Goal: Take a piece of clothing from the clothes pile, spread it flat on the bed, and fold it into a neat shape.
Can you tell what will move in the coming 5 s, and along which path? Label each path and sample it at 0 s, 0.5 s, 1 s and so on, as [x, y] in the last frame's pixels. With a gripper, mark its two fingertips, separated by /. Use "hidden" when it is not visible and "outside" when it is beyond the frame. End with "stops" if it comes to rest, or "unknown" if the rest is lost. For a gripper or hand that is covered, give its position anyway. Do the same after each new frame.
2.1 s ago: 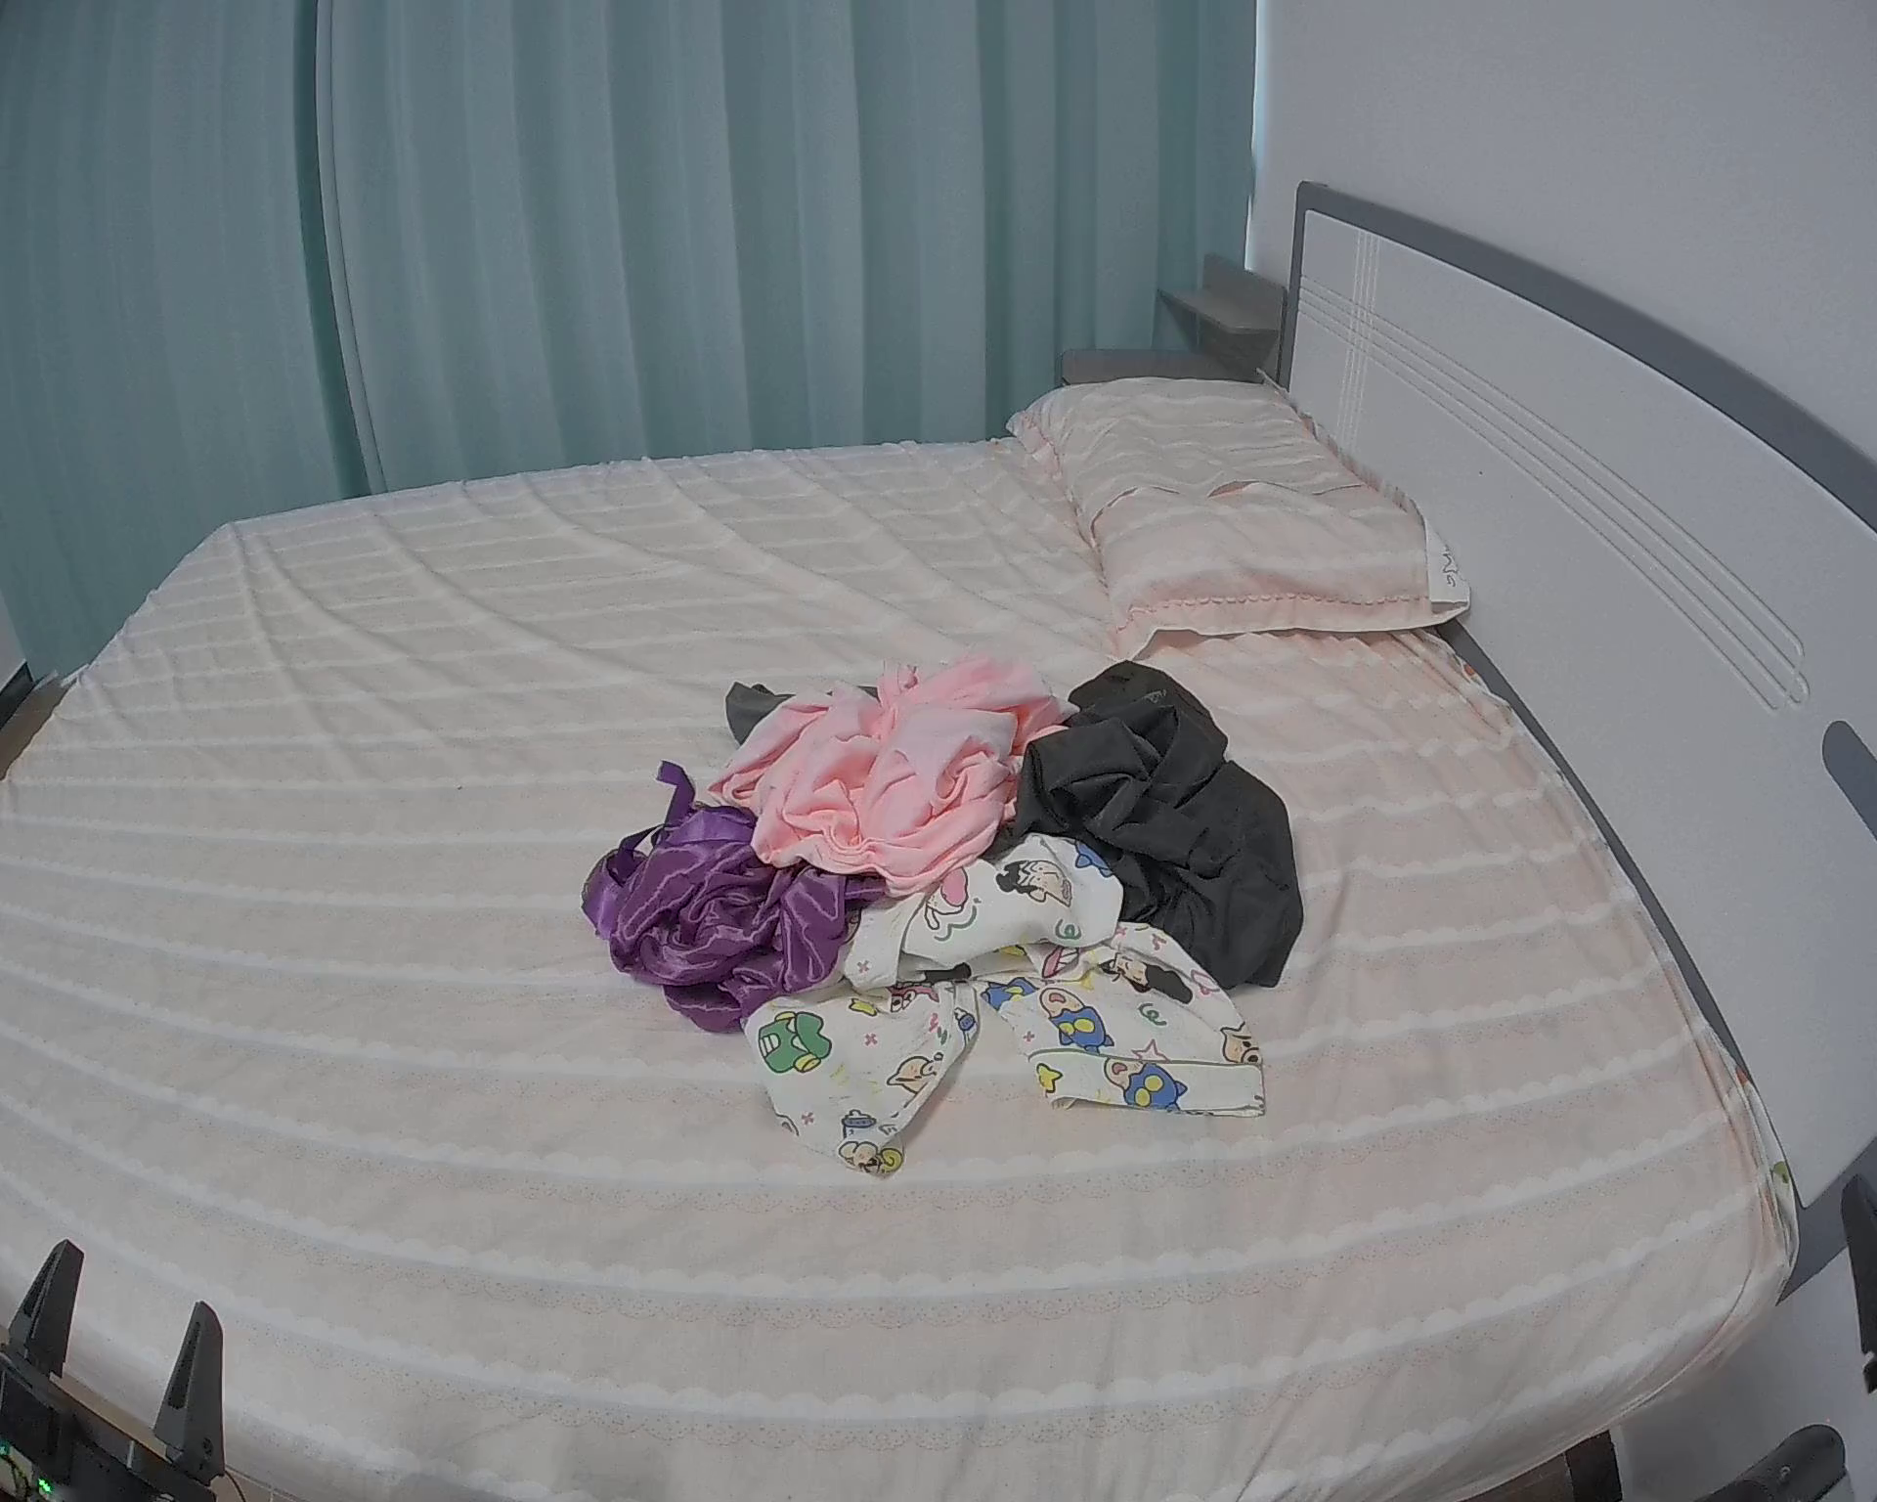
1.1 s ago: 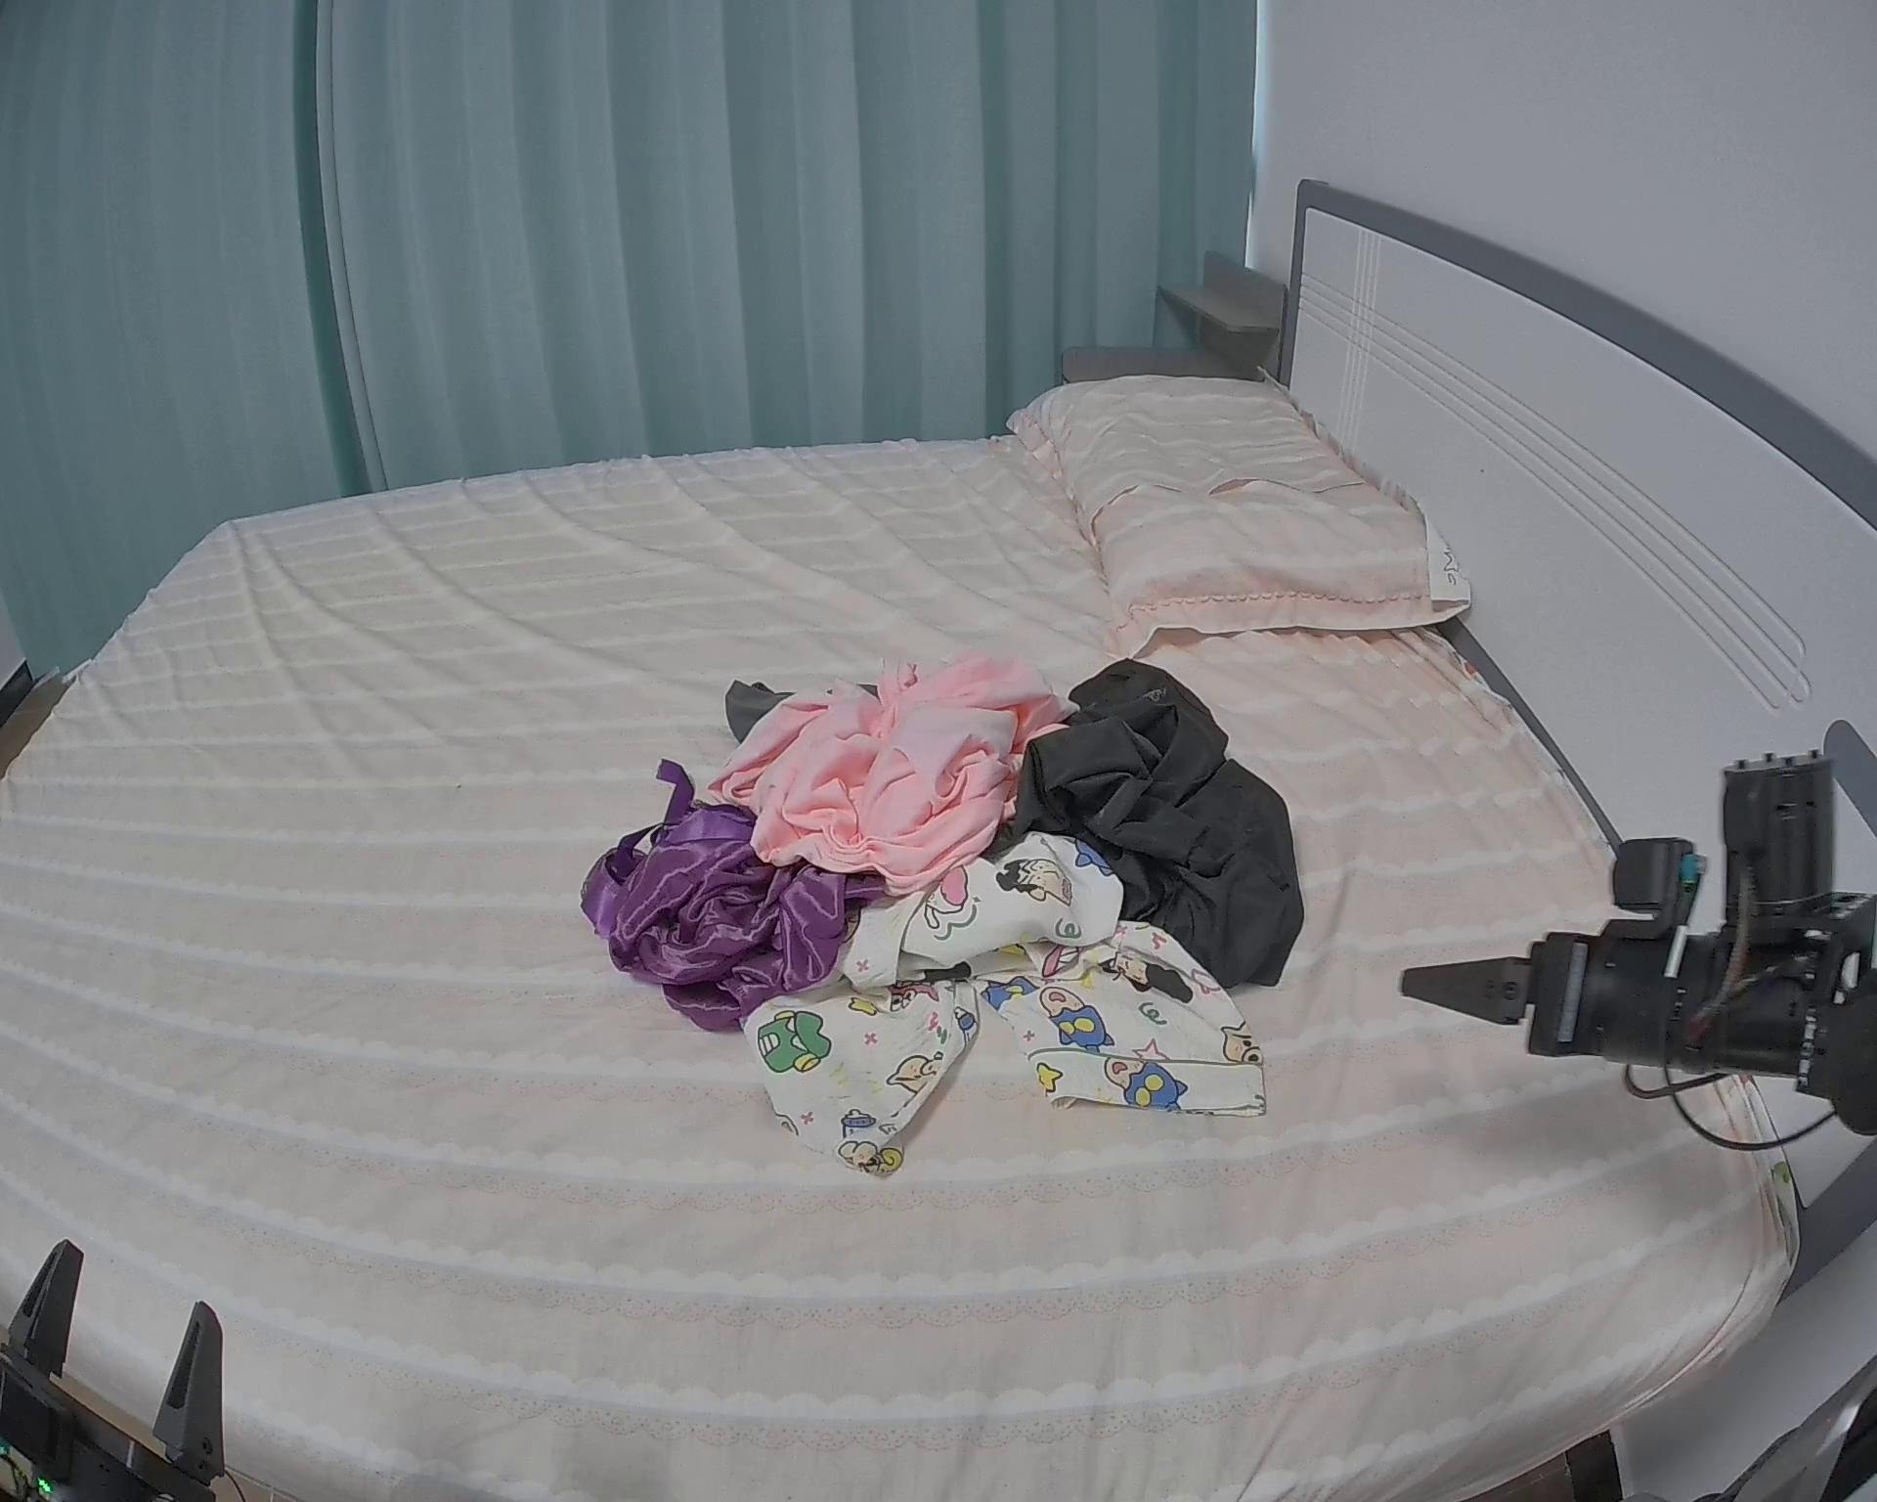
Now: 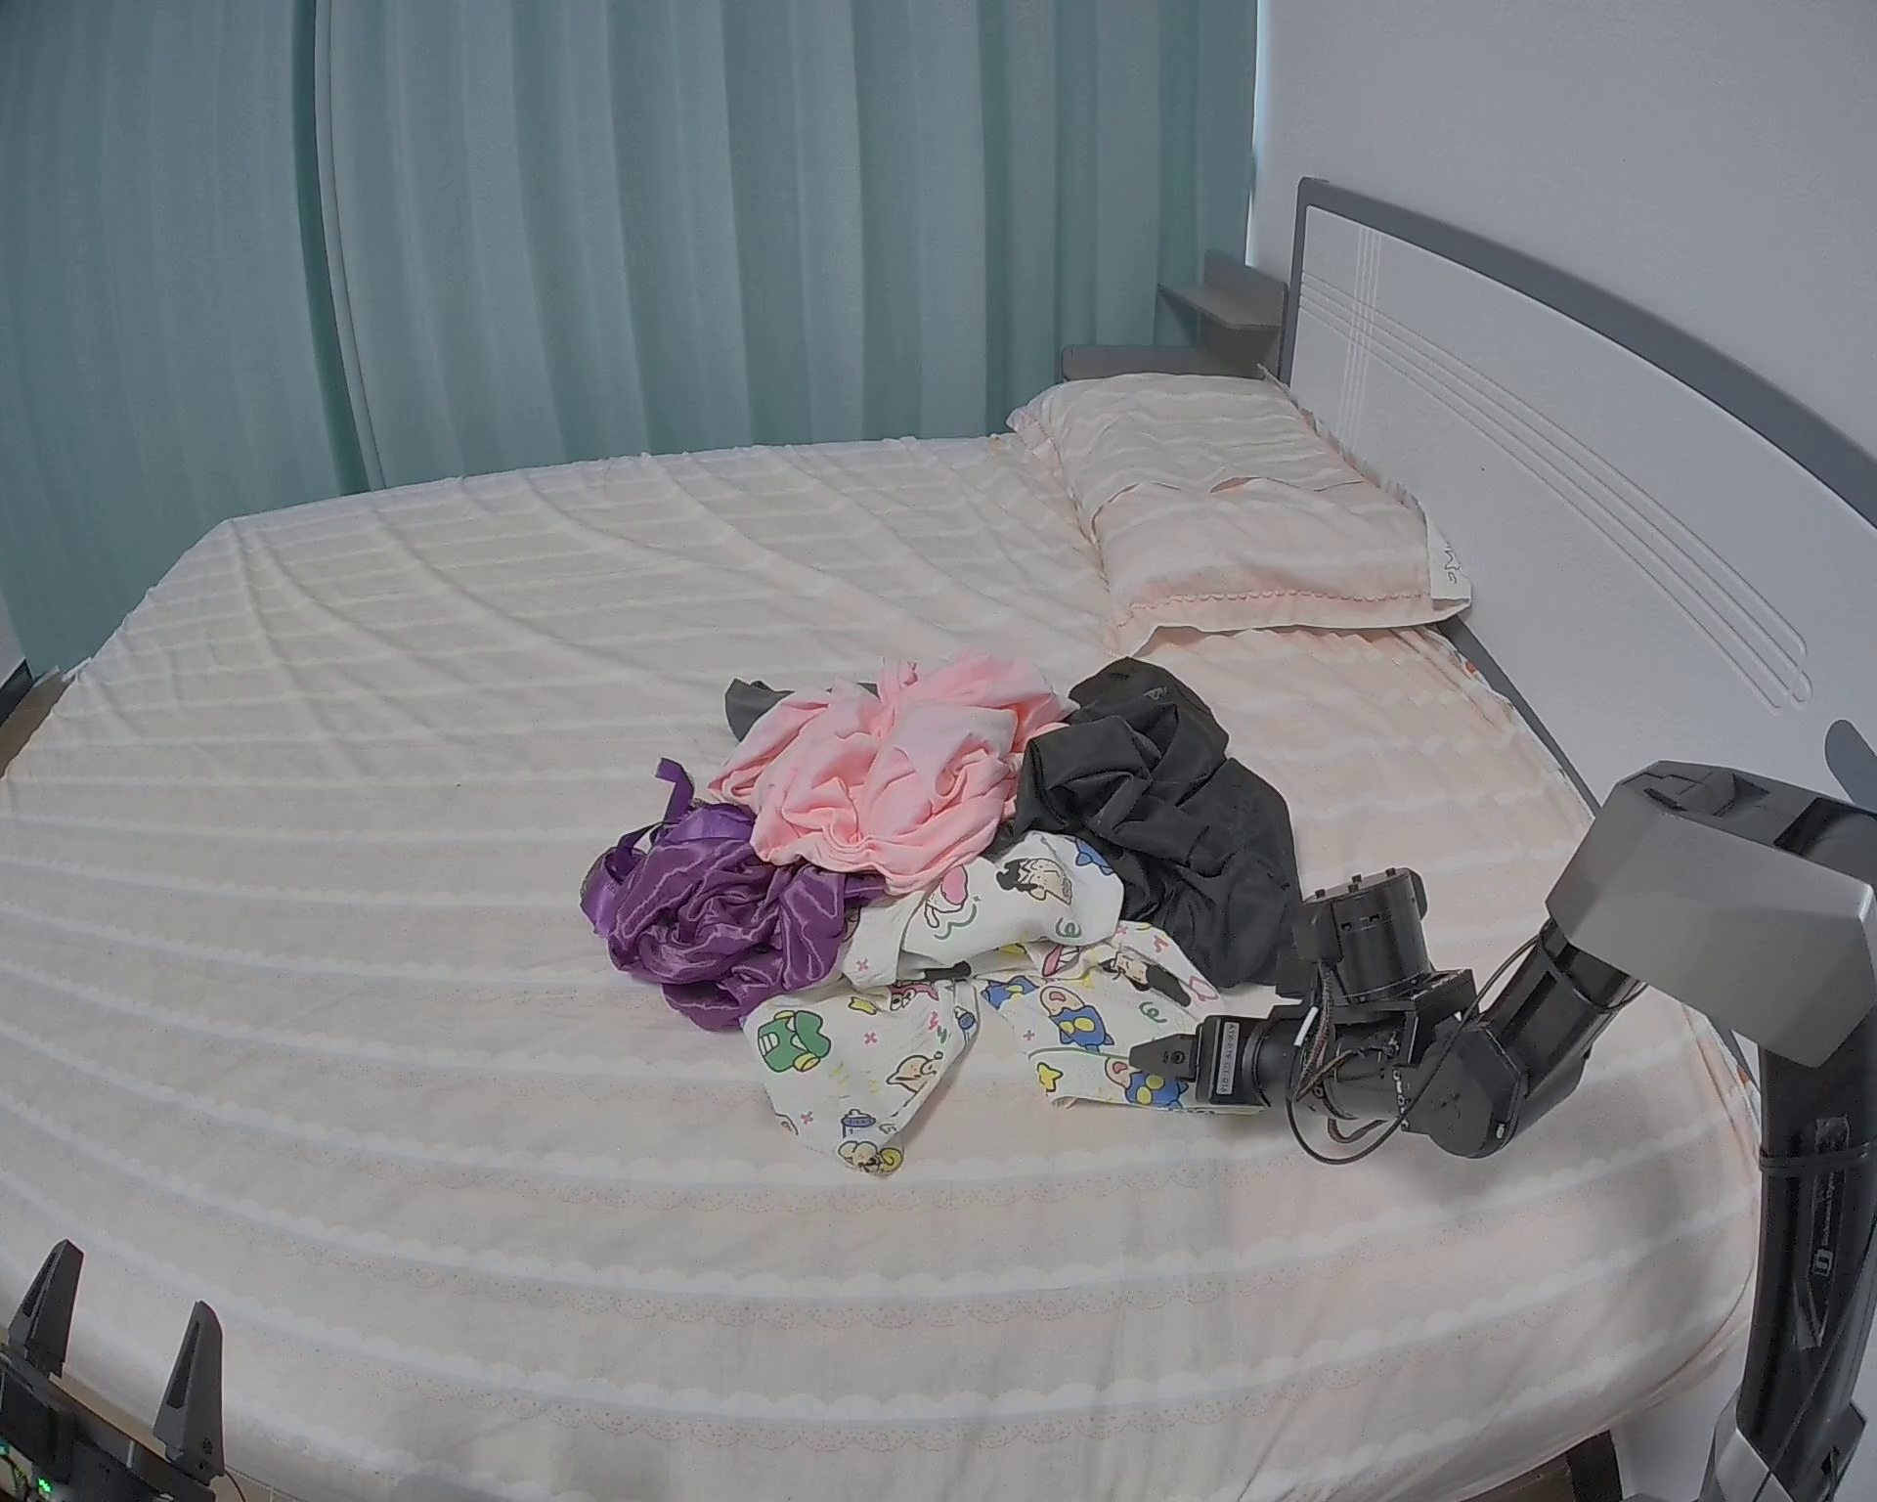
white cartoon-print pajama shirt: [997, 1000] [997, 1000] [992, 1000] [985, 1000] [1023, 1024] [1061, 1049] [1093, 1068] [1103, 1067] [1113, 1066] [1123, 1061] [1138, 1038]
robot's left gripper: [74, 1247]/[203, 1306] [74, 1247]/[203, 1306] [75, 1247]/[204, 1307] [75, 1247]/[204, 1307] [75, 1246]/[206, 1308] [53, 1214]/[181, 1286] [140, 1042]/[257, 1177] [524, 1118]/[672, 1245] [664, 1142]/[829, 1209] [717, 1163]/[870, 1206] [764, 1118]/[913, 1143]
robot's right gripper: [1139, 1053]/[1253, 1062] [1070, 1062]/[1187, 1064] [1113, 1062]/[1122, 1062] [1166, 1098]/[1174, 1099] [1233, 1175]/[1240, 1174] [1380, 1146]/[1381, 1141] [1462, 1018]/[1459, 1014] [1482, 971]/[1478, 968] [1470, 949]/[1467, 947] [1453, 937]/[1450, 934] [1460, 876]/[1457, 875]

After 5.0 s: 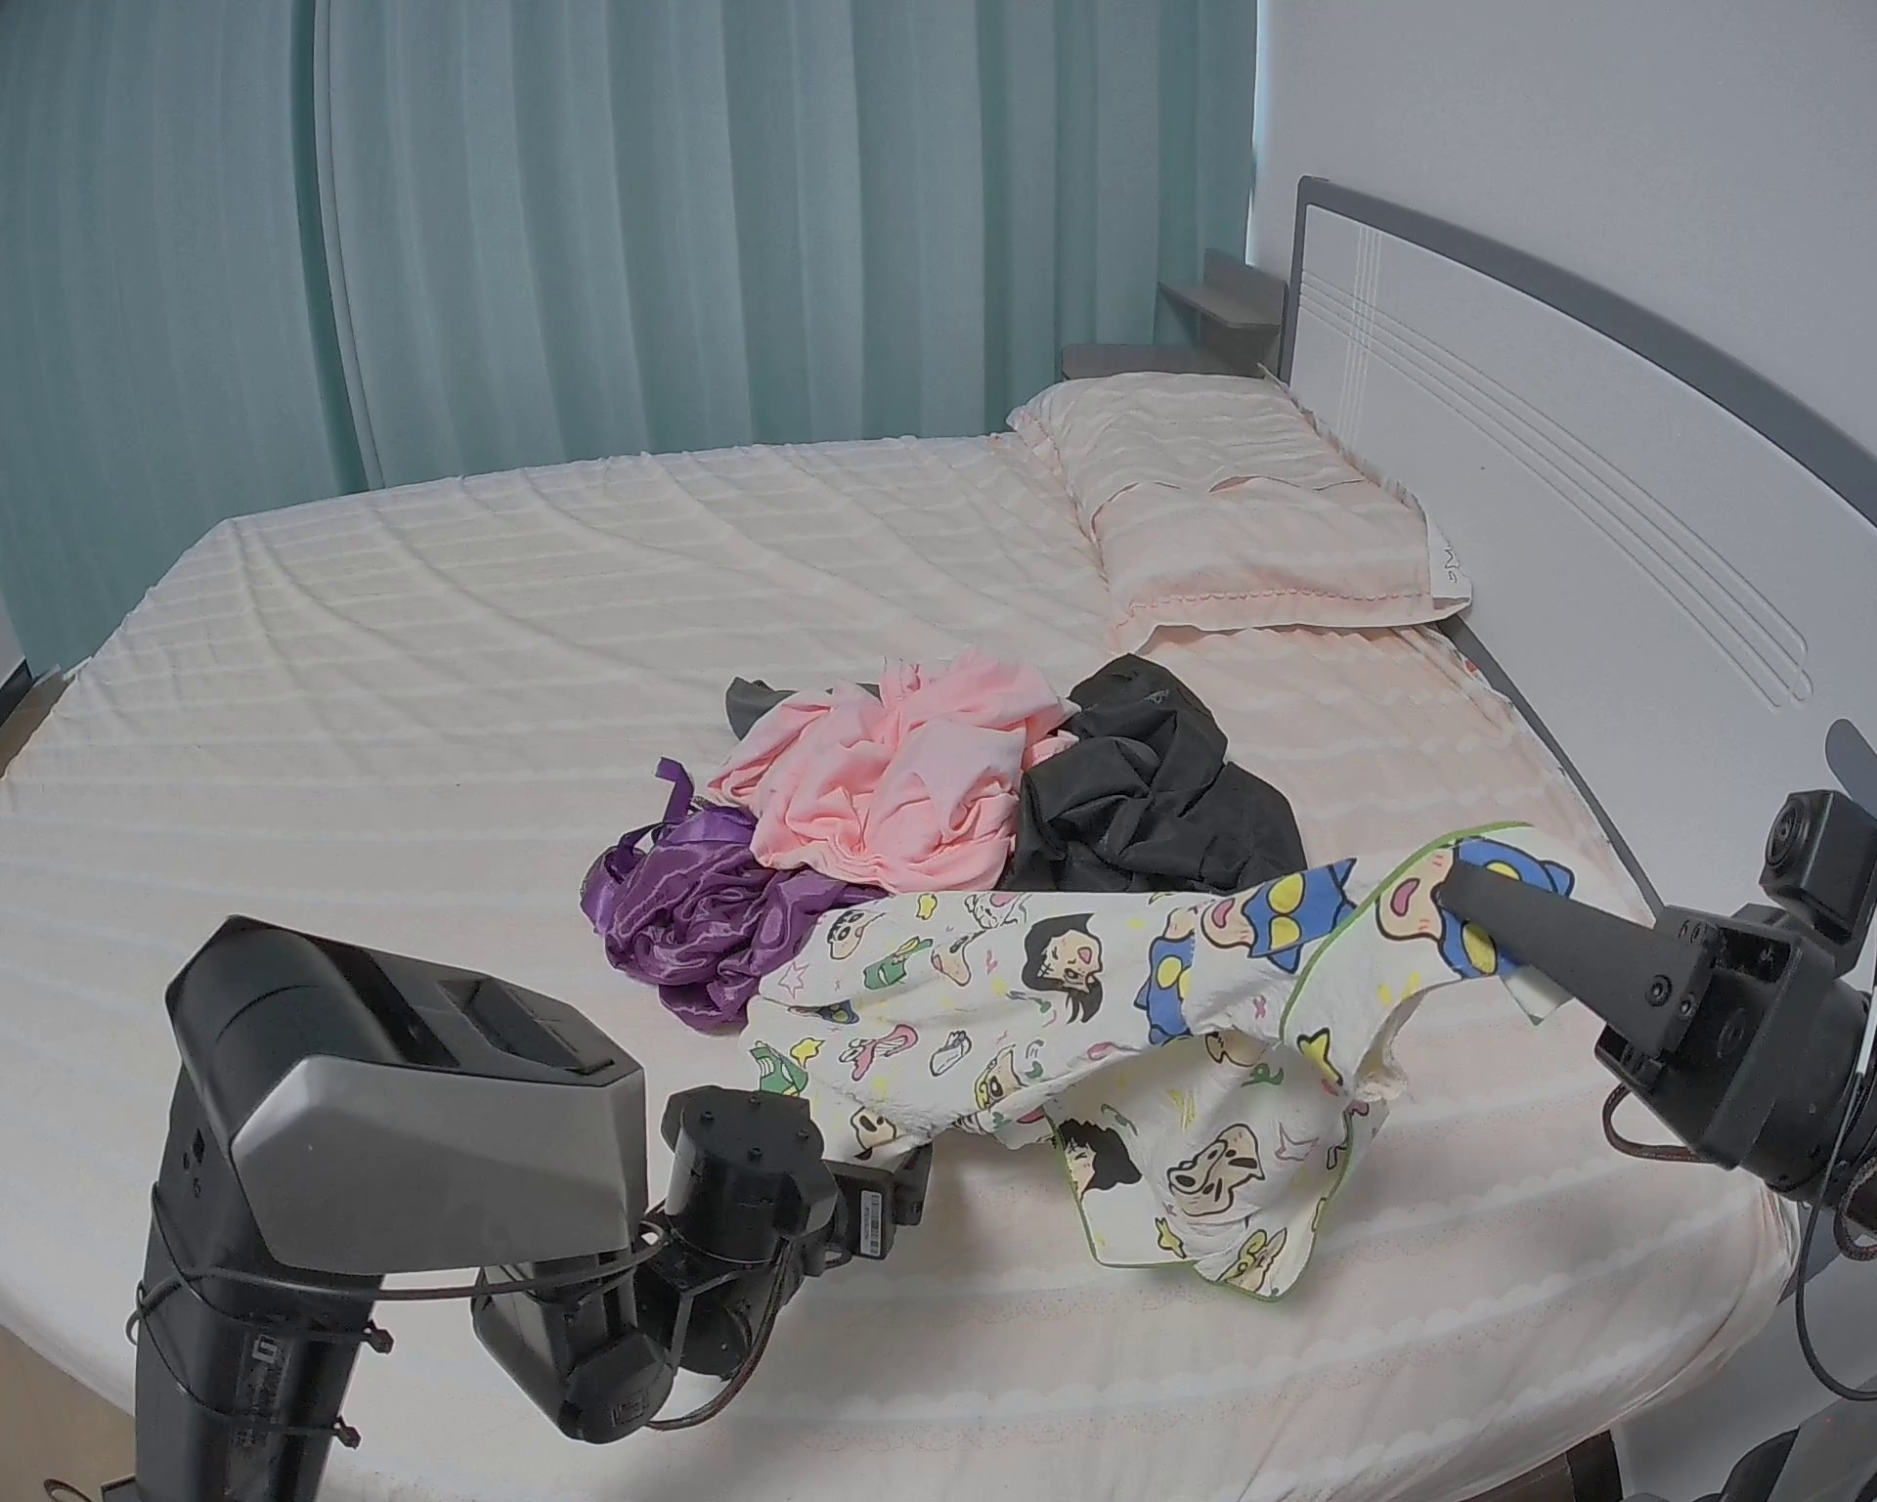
white cartoon-print pajama shirt: [1138, 1038] [1144, 1038] [1146, 990] [1100, 962] [1053, 1047] [1036, 1093] [1026, 1072] [1023, 1056] [1038, 1058] [1065, 1068] [1087, 1082]
robot's left gripper: [764, 1118]/[913, 1143] [821, 1116]/[831, 1117] [739, 977]/[750, 977] [632, 658]/[644, 654] [652, 910]/[663, 907] [664, 1014]/[674, 1012] [664, 1029]/[675, 1026] [659, 1048]/[670, 1045] [655, 1042]/[665, 1040] [662, 1044]/[673, 1042] [672, 1051]/[683, 1050]
robot's right gripper: [1460, 876]/[1457, 875] [1465, 868]/[1463, 868] [1445, 751]/[1447, 754] [1464, 472]/[1465, 480] [1309, 864]/[1312, 868] [1311, 952]/[1315, 955] [1335, 932]/[1338, 936] [1335, 935]/[1338, 938] [1339, 926]/[1342, 929] stops

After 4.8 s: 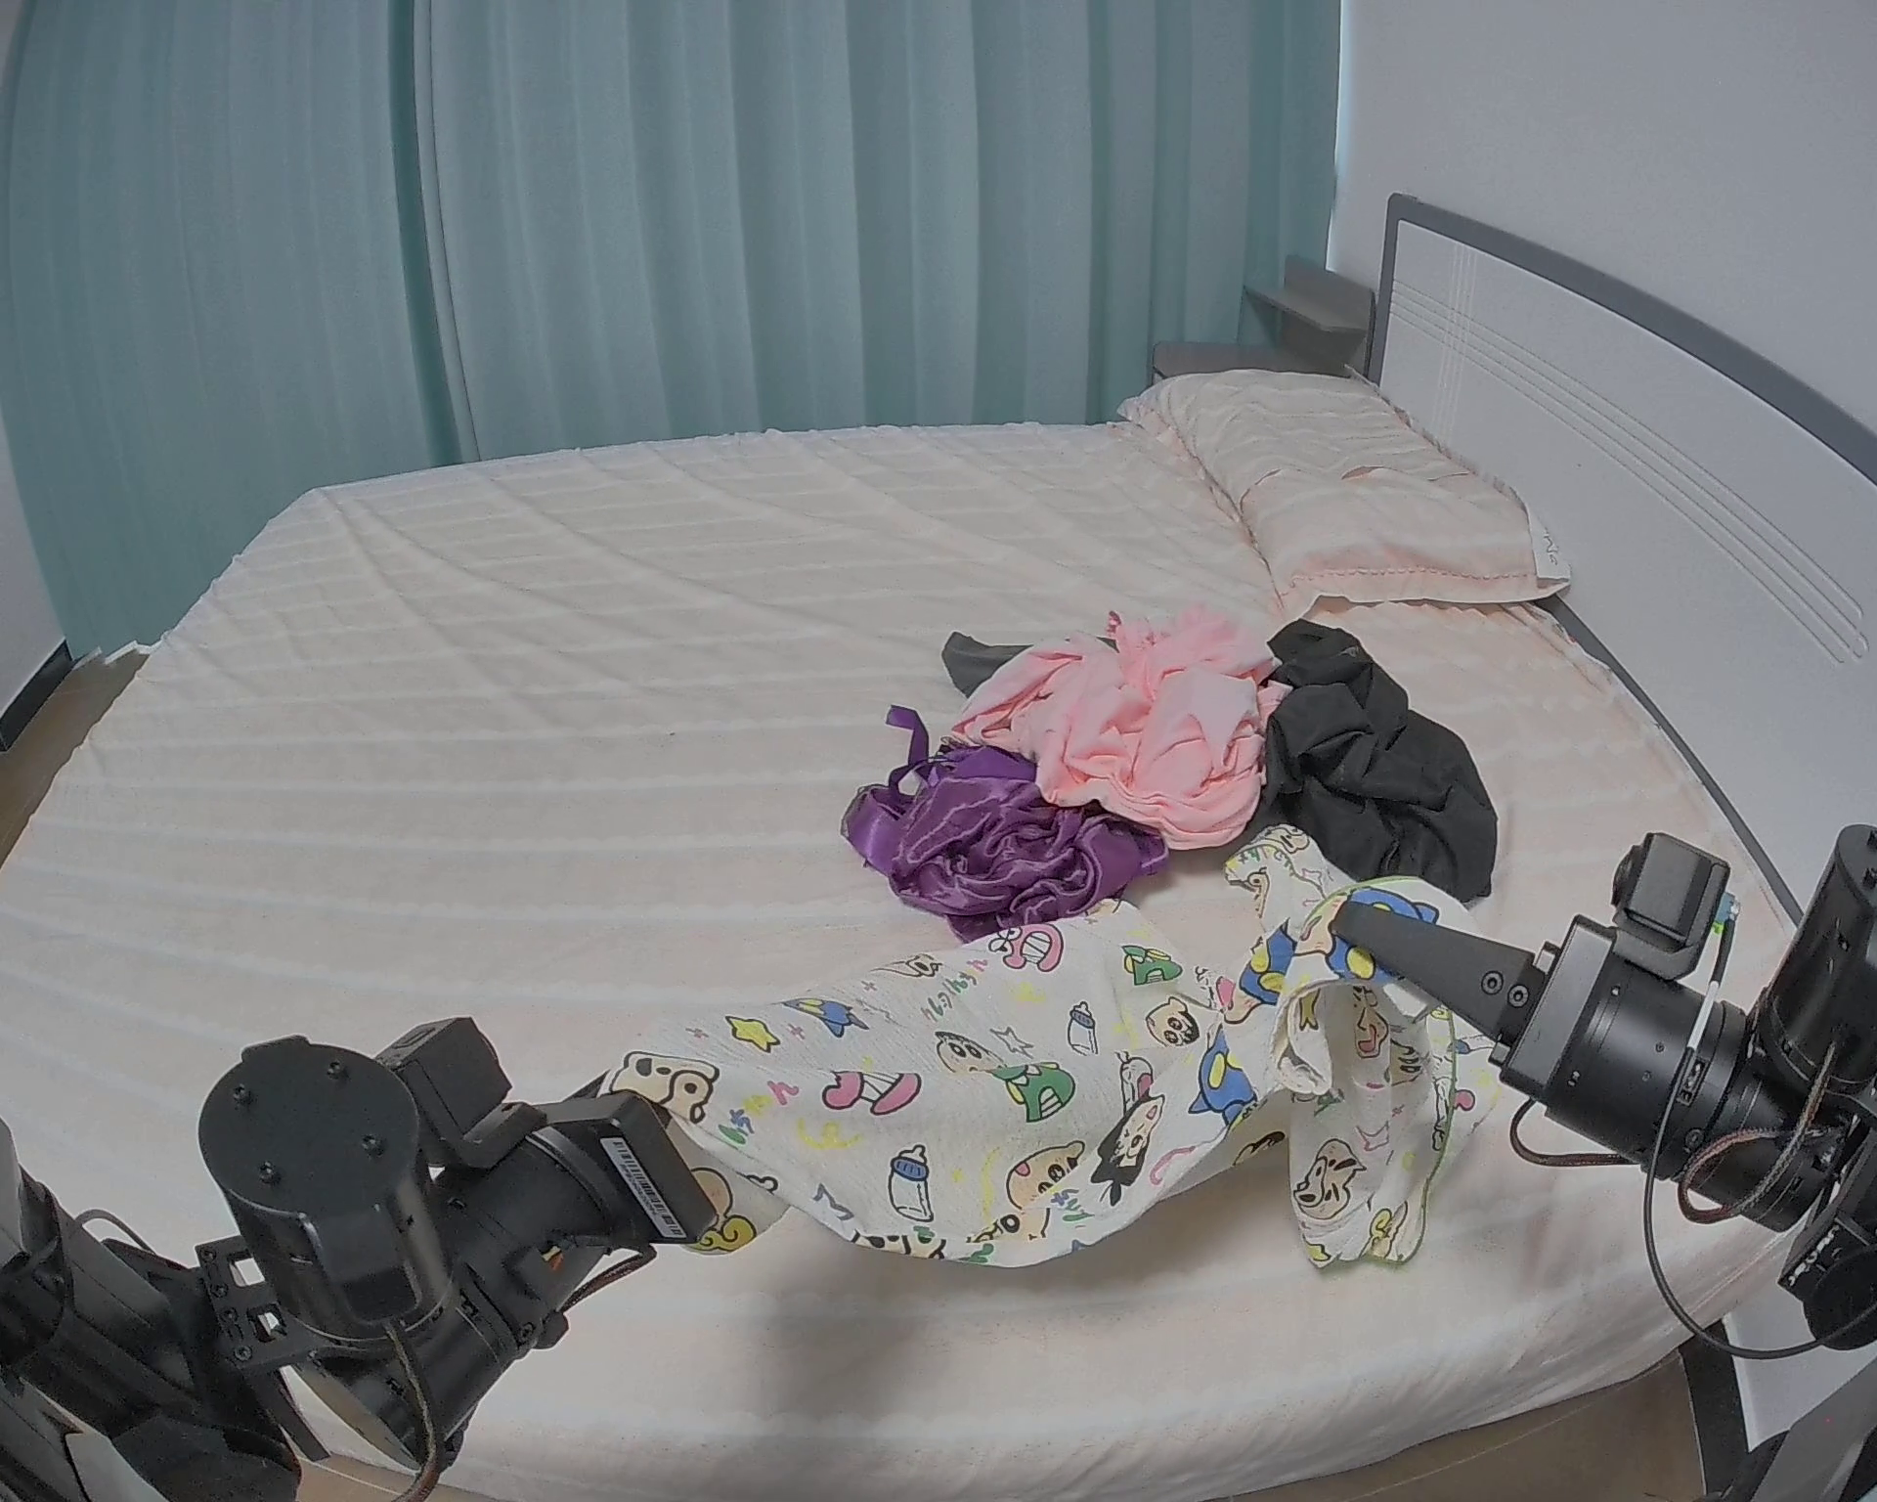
white cartoon-print pajama shirt: [1079, 1077] [1098, 1089] [1109, 1104] [1111, 1108] [1118, 1090] [1125, 1072] [1117, 1071] [1094, 1056] [1068, 1006] [1041, 1027] [1041, 1100]
robot's left gripper: [670, 1050]/[681, 1048] [673, 1052]/[685, 1050] [685, 1062]/[696, 1060] [680, 1056]/[692, 1054] [617, 1013]/[628, 1011] [582, 995]/[592, 992] [450, 892]/[460, 890] [338, 742]/[346, 736] [461, 710]/[472, 704] [547, 701]/[558, 696] [630, 789]/[641, 786]
robot's right gripper: [1347, 913]/[1351, 917] [1344, 918]/[1348, 922] [1342, 919]/[1345, 923] [1345, 918]/[1348, 922] [1381, 907]/[1383, 911] [1515, 900]/[1514, 902] [1826, 832]/[1813, 828] outside [1591, 374]/[1589, 384] [1475, 419]/[1477, 427] [1371, 534]/[1375, 540]

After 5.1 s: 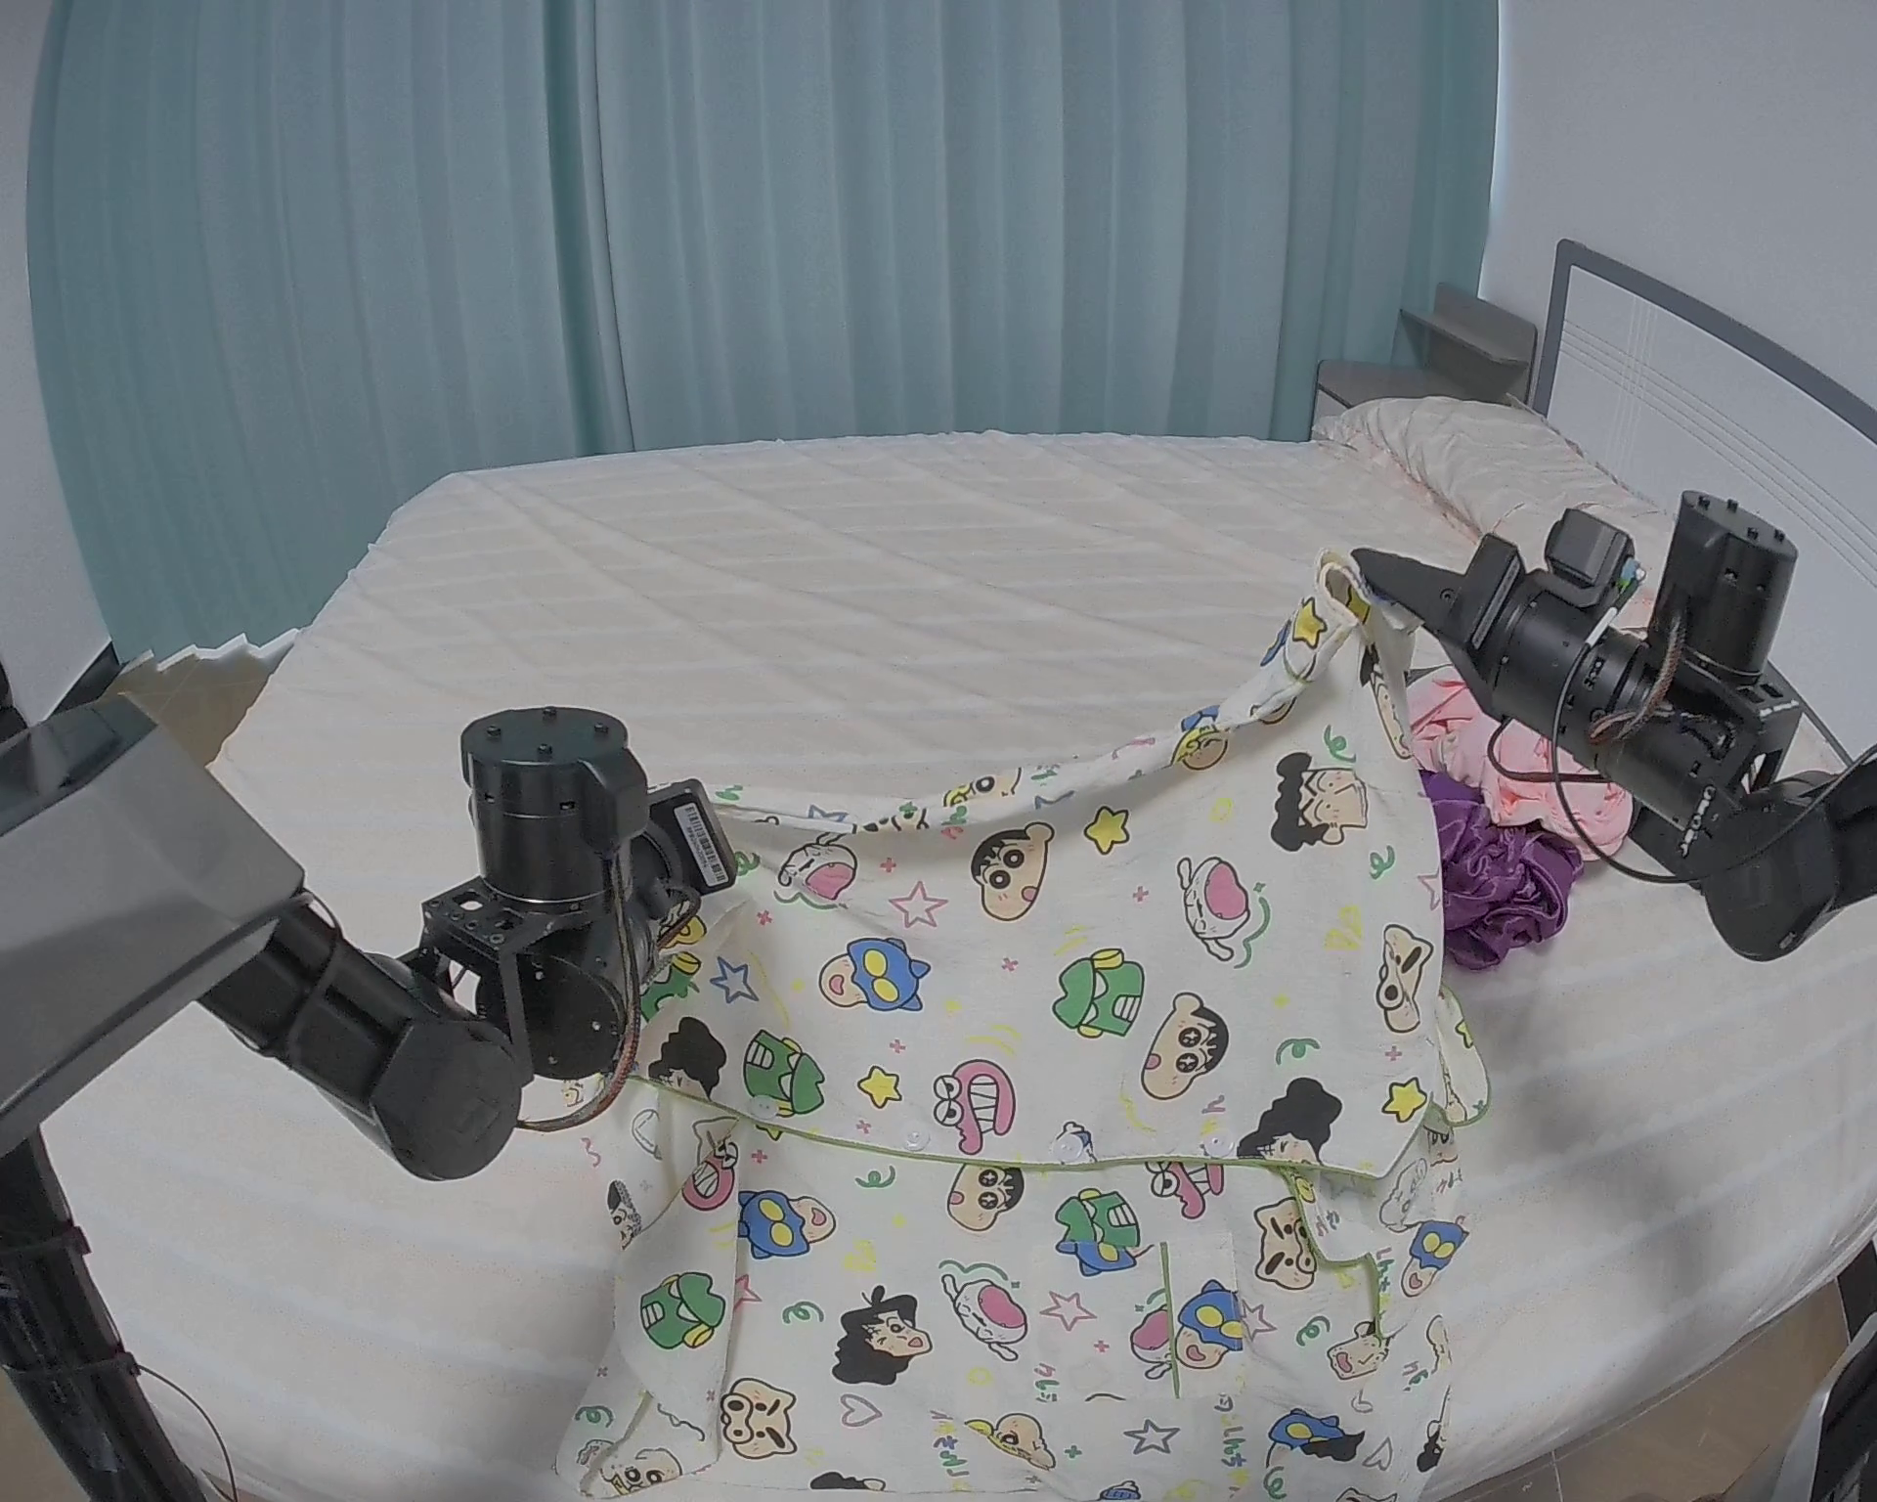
white cartoon-print pajama shirt: [1041, 1115] [1015, 1159] [1009, 1182] stops
robot's left gripper: [640, 801]/[650, 797] [596, 850]/[717, 796] [523, 867]/[640, 809] [492, 874]/[607, 809] [498, 1029]/[615, 950] [521, 1074]/[635, 984] [522, 1069]/[633, 978] [528, 1080]/[640, 991] [535, 1093]/[647, 1007] [538, 1101]/[650, 1016] [547, 1109]/[662, 1026]
robot's right gripper: [1355, 563]/[1360, 569] [1256, 616]/[1324, 695] [1253, 693]/[1325, 777] [1336, 871]/[1415, 934] [1419, 1038]/[1478, 1090] [1375, 1040]/[1424, 1112] [1401, 1045]/[1403, 1049] [1370, 931]/[1374, 937] [1321, 924]/[1327, 930] [1337, 901]/[1417, 971] [1368, 1023]/[1444, 1057]

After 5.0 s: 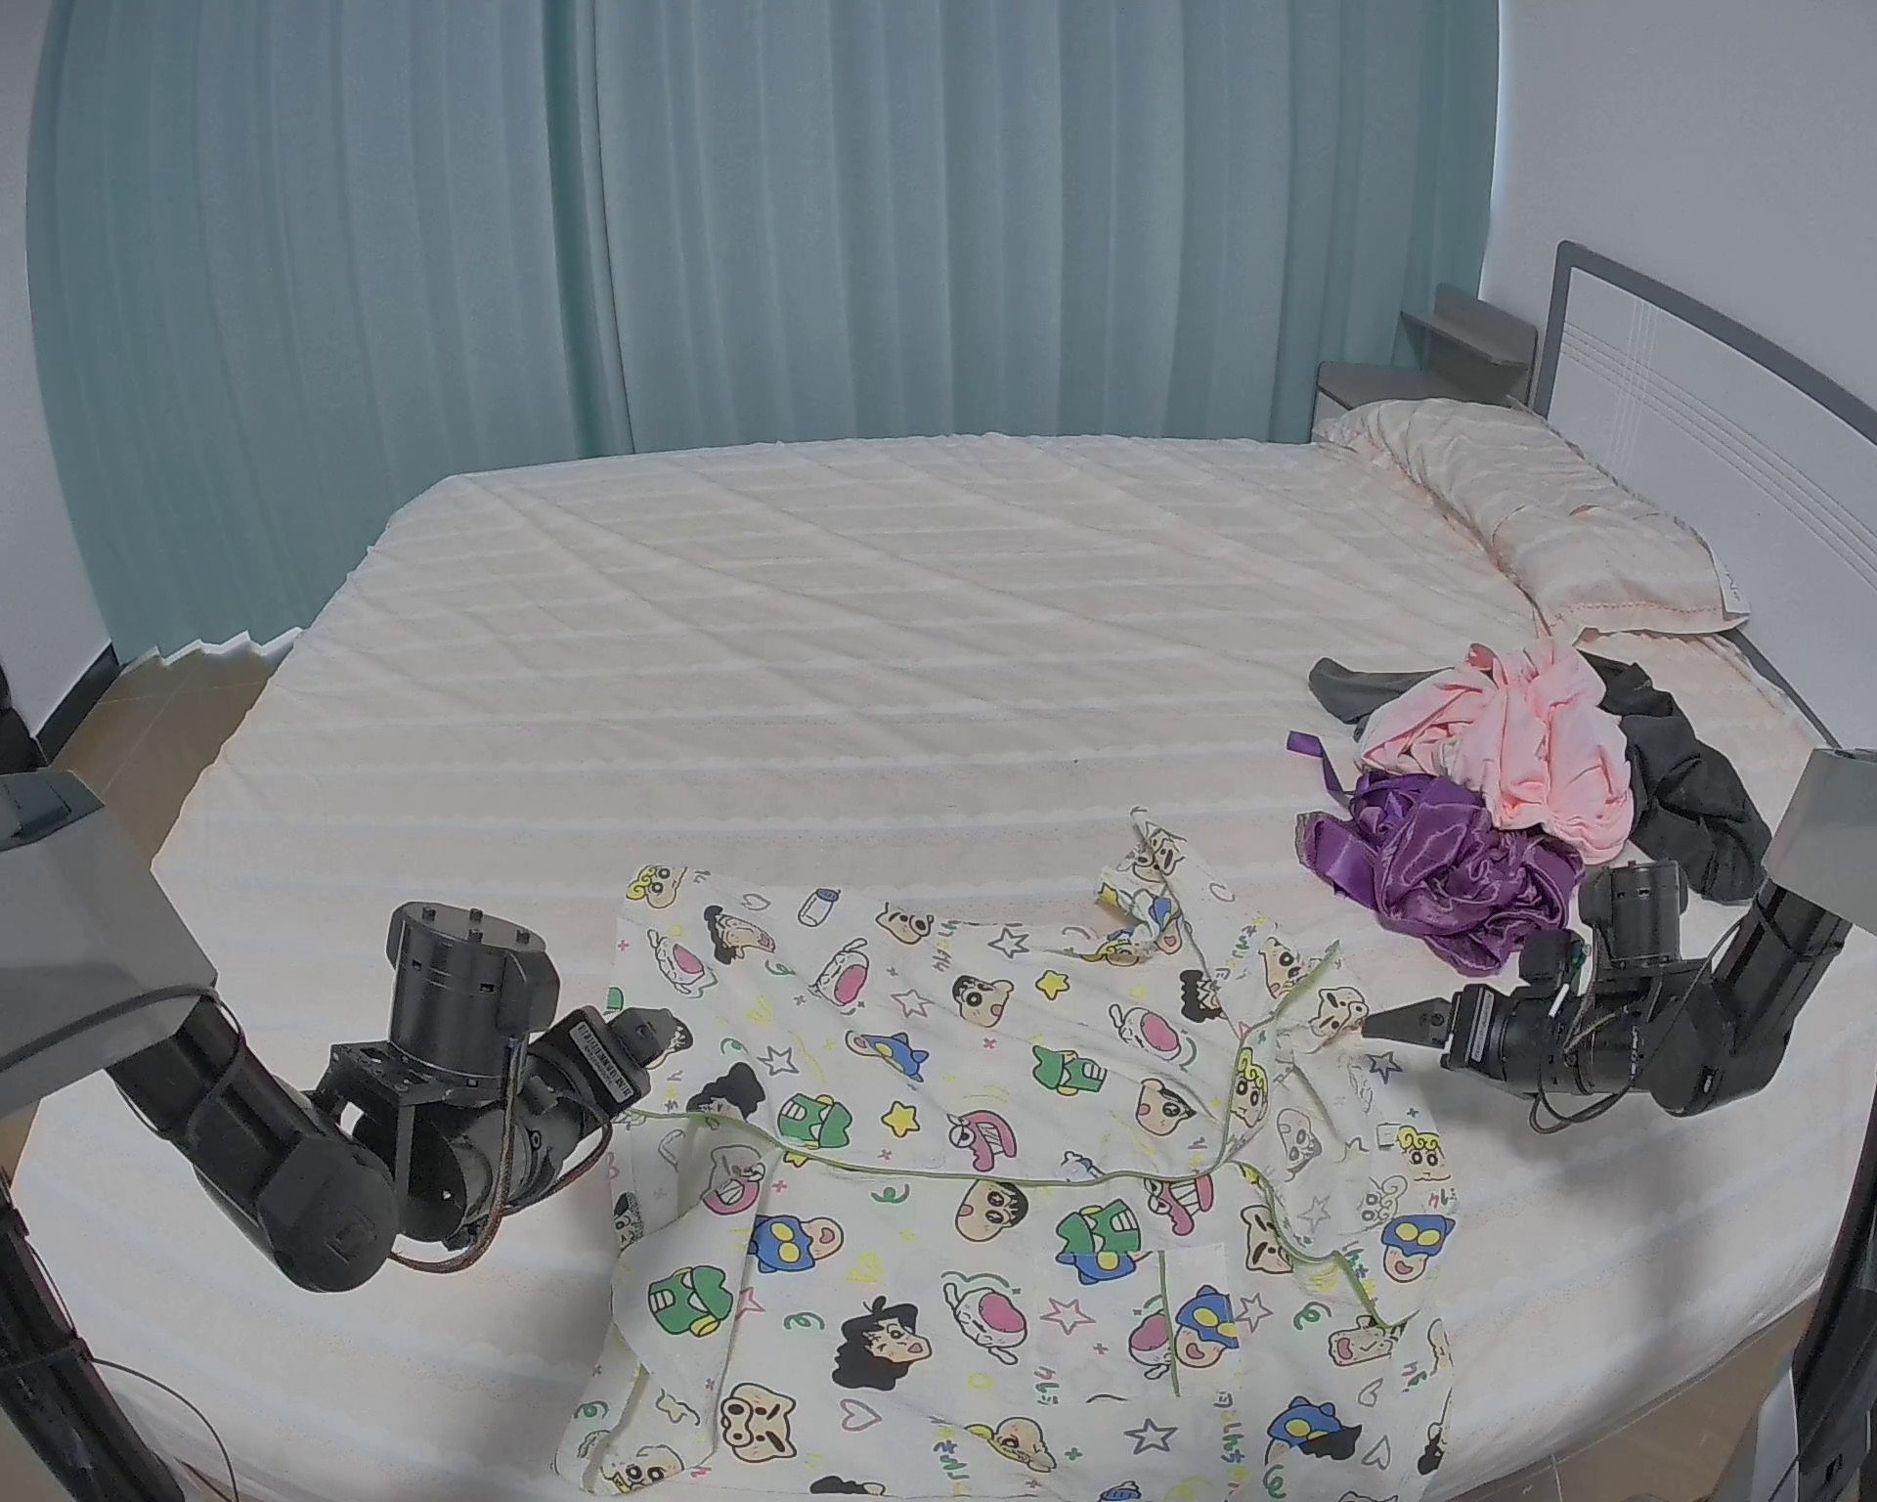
robot's left gripper: [547, 1109]/[662, 1026] [549, 1110]/[664, 1028] [550, 1111]/[665, 1029] [559, 1118]/[675, 1035] [564, 1126]/[682, 1045] [563, 1197]/[682, 1123] [594, 1225]/[713, 1152] [593, 1204]/[700, 1127] [602, 1214]/[700, 1131] [632, 1185]/[642, 1176] [583, 1160]/[588, 1155]
robot's right gripper: [1368, 1023]/[1444, 1057] [1354, 1063]/[1424, 1095] [1406, 1087]/[1409, 1089] [1504, 1056]/[1507, 1059] [1534, 1045]/[1537, 1048] [1523, 1017]/[1577, 1079] [1502, 1047]/[1560, 1131] [1477, 1056]/[1536, 1135] stops

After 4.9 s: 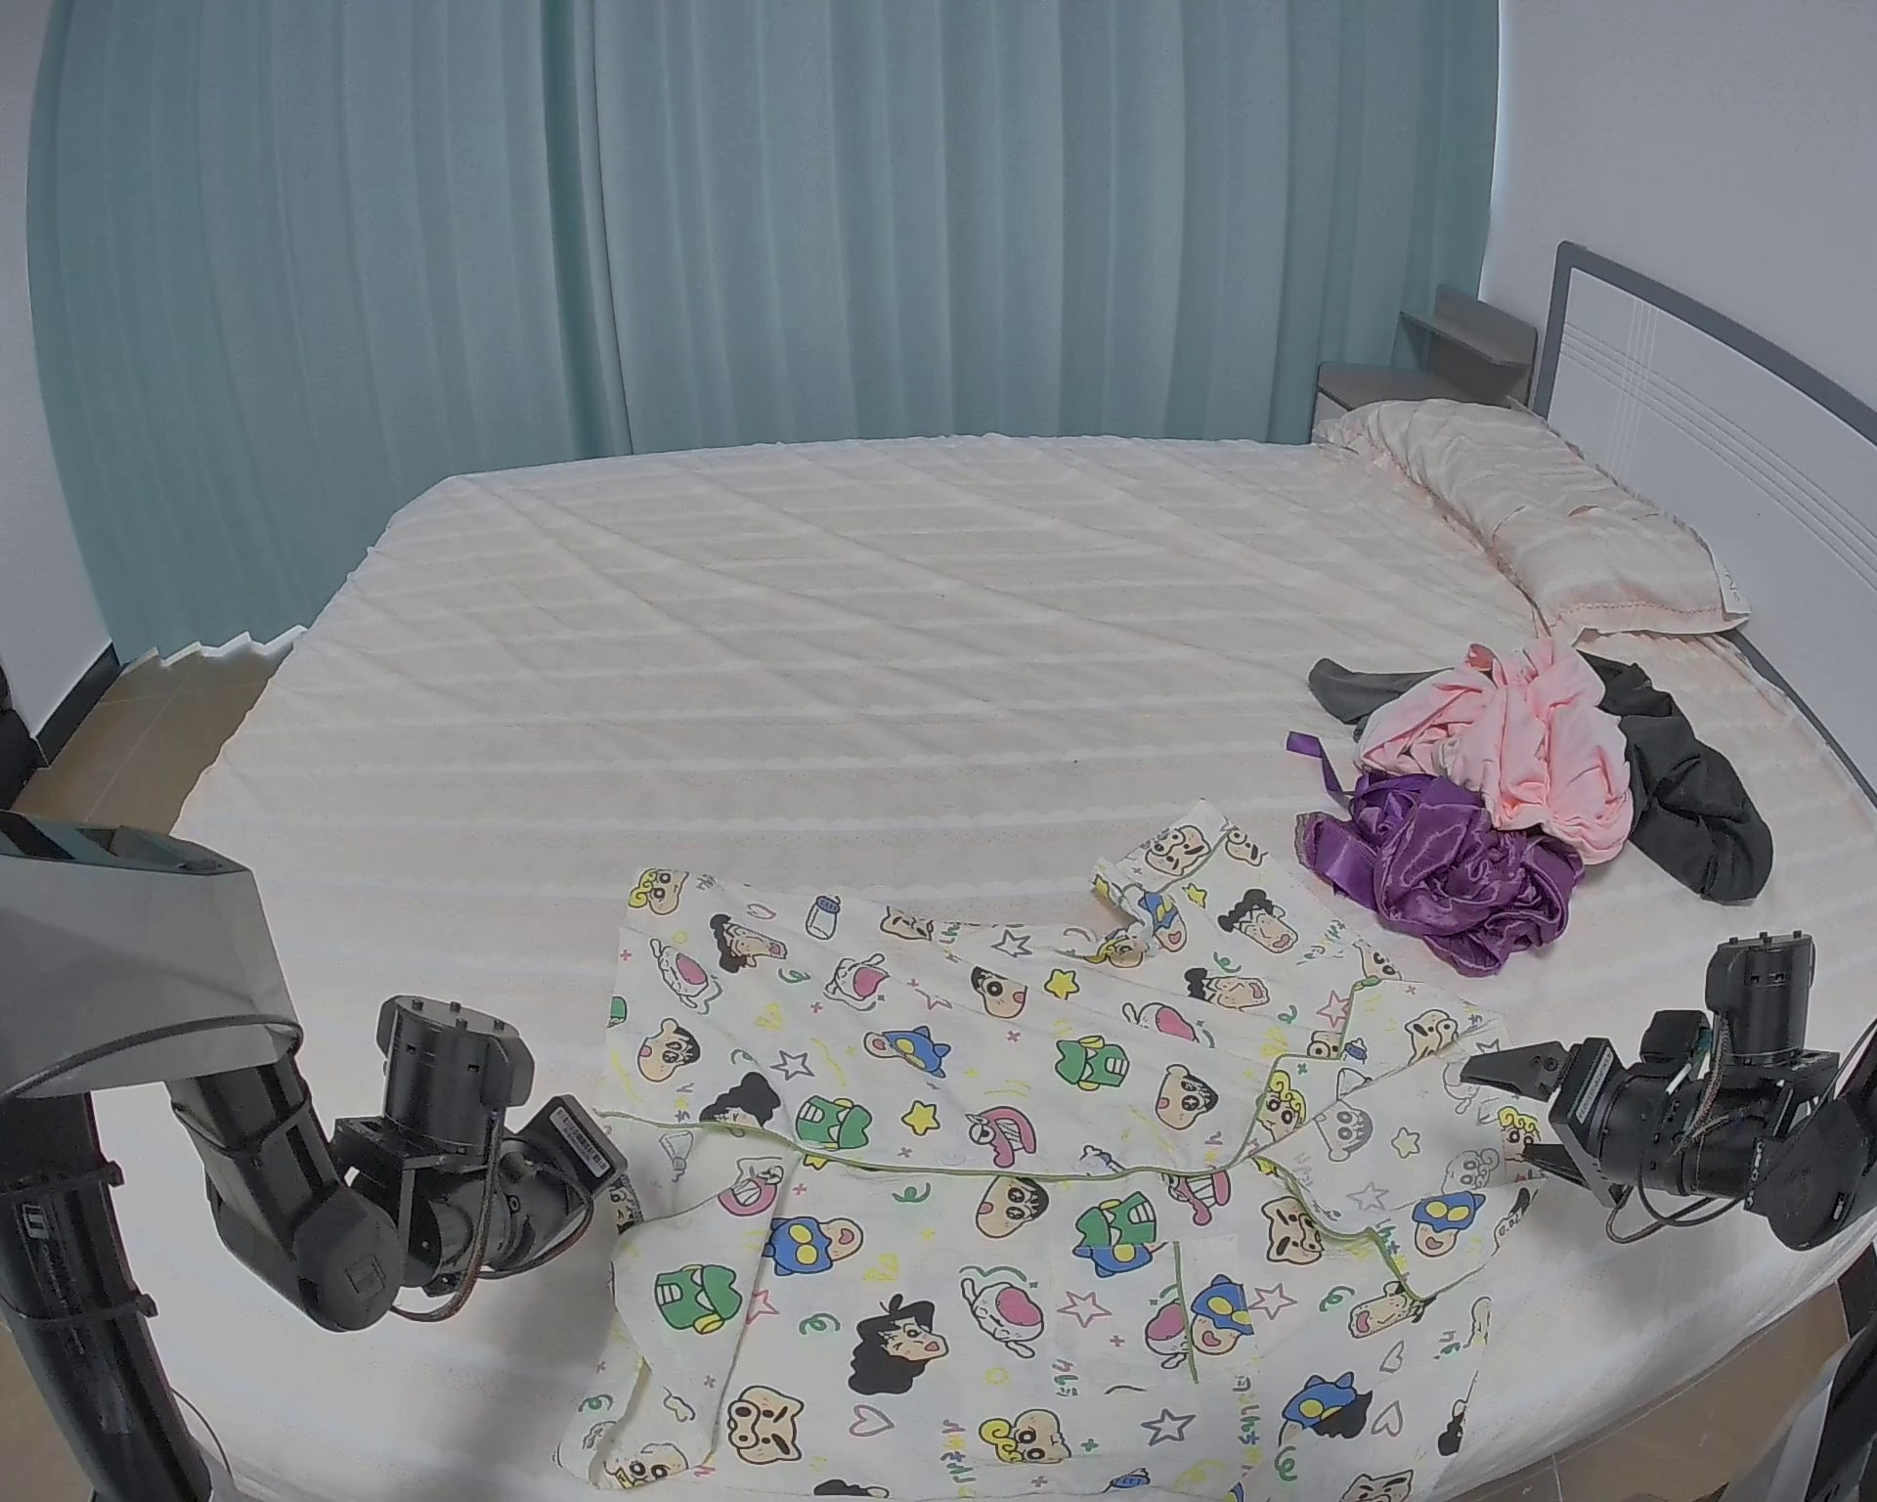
robot's left gripper: [599, 1166]/[605, 1161] [538, 1106]/[543, 1102] [527, 1196]/[585, 1149] [521, 1331]/[638, 1327] [523, 1358]/[631, 1377] [537, 1368]/[545, 1370] [490, 1396]/[498, 1397] [457, 1394]/[539, 1405] [428, 1312]/[546, 1288] [539, 1267]/[643, 1197] [580, 1307]/[689, 1241]

